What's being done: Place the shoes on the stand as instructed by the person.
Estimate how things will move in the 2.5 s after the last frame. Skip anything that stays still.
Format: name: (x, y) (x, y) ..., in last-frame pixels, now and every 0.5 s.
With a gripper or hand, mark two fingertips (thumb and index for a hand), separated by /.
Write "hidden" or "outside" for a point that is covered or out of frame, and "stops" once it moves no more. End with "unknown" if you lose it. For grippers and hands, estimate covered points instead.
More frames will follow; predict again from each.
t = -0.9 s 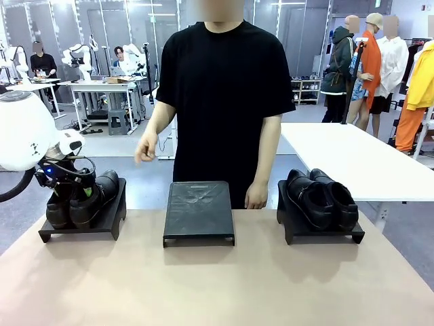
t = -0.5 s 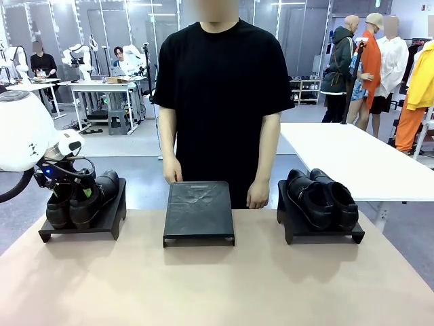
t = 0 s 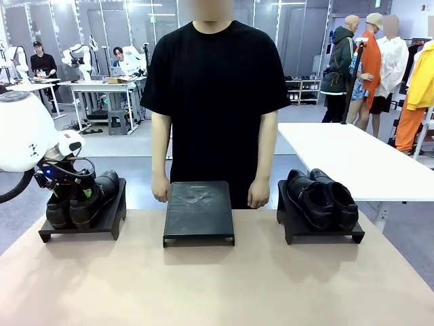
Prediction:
hand on the left: (166, 200)/(164, 202) (169, 204)/(167, 209) (163, 207)/(158, 211) (163, 207)/(159, 210) (165, 206)/(162, 209) (167, 206)/(164, 209)
robot's left gripper: (88, 195)/(60, 193) (88, 194)/(60, 193) (72, 176)/(43, 181) (17, 188)/(9, 210) outside outside

